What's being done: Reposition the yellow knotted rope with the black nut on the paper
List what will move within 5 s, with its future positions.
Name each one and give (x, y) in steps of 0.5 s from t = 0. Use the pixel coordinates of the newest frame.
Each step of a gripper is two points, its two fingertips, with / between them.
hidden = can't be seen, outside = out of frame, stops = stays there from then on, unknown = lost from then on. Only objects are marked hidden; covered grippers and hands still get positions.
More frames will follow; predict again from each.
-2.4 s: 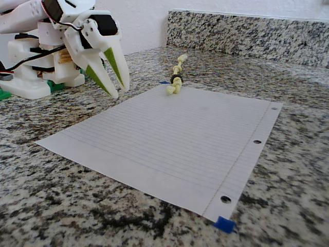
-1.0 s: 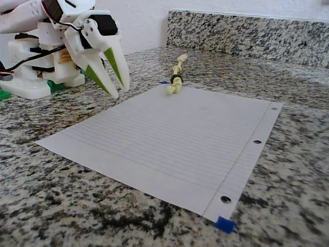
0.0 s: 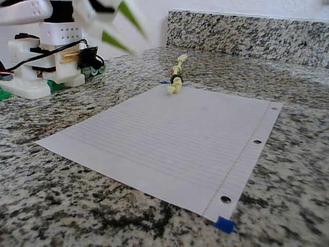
yellow knotted rope with black nut: (177, 76) (177, 76) (177, 76) (177, 76) (177, 76) (177, 76) (177, 76) (178, 75) (178, 75) (182, 72) (188, 68)
white gripper with green pads: (137, 56)/(148, 40) (159, 52)/(172, 42) (176, 52)/(192, 46) (172, 63)/(192, 60) (171, 71)/(191, 70) (169, 79)/(190, 78) (168, 86)/(188, 85) (170, 85)/(186, 84) (172, 82)/(184, 80) (172, 72)/(182, 71) (170, 52)/(179, 53)

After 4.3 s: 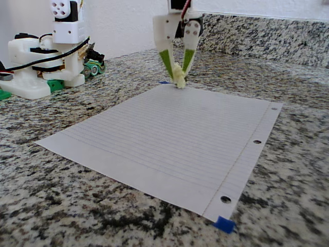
yellow knotted rope with black nut: (179, 74) (185, 70) (180, 69) (128, 82) (75, 95) (124, 94) (121, 83) (105, 70) (108, 74) (111, 78) (121, 80)
white gripper with green pads: (173, 80)/(183, 78) (171, 60)/(180, 60) (155, 43)/(164, 45) (85, 37)/(94, 40) (15, 32)/(24, 36) (80, 59)/(89, 65) (75, 39)/(85, 45) (54, 8)/(63, 12) (64, 21)/(73, 26) (74, 35)/(83, 39) (96, 44)/(104, 46)

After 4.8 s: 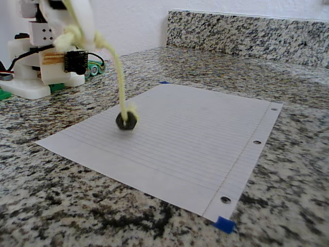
yellow knotted rope with black nut: (112, 80) (133, 81) (155, 81) (167, 85) (167, 94) (167, 98) stops
white gripper with green pads: (80, 43)/(89, 47) (119, 45)/(125, 44) (157, 48)/(160, 41) (179, 52)/(183, 40) (176, 59)/(188, 41) (168, 64)/(183, 46) (156, 70)/(171, 54) (141, 82)/(154, 75) (128, 93)/(140, 95) (131, 99)/(142, 101) (132, 103)/(142, 106)

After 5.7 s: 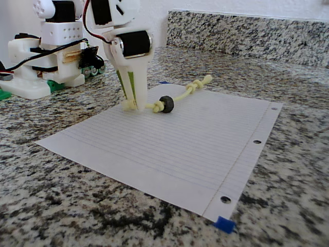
yellow knotted rope with black nut: (167, 98) (167, 98) (178, 74) (189, 50) (193, 40) (186, 49) (161, 66) (109, 95) (121, 101) (134, 107) (145, 111)
white gripper with green pads: (132, 107)/(141, 112) (132, 107)/(140, 110) outside outside outside outside outside (72, 22)/(80, 17) (102, 40)/(109, 35) (131, 59)/(139, 53) (156, 73)/(164, 66)

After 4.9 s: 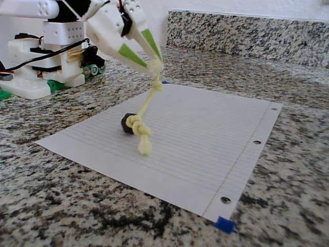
yellow knotted rope with black nut: (143, 112) (152, 107) (156, 105) (159, 103) (160, 103) (160, 103) (158, 102) (156, 101) (152, 101) (147, 101) (142, 101)
white gripper with green pads: (155, 74)/(162, 67) (163, 72)/(168, 65) (170, 68)/(176, 57) (176, 64)/(183, 49) (172, 66)/(183, 51) (163, 76)/(178, 64) (158, 91)/(169, 83) (153, 106)/(161, 103) (148, 108)/(154, 107) (143, 90)/(149, 89) (138, 72)/(143, 71)

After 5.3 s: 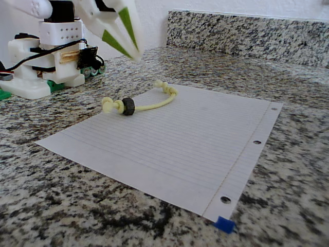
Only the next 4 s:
white gripper with green pads: (136, 61)/(140, 60) (122, 75)/(127, 74) (117, 86)/(121, 85) (116, 94)/(121, 93) (116, 97)/(121, 96) stops

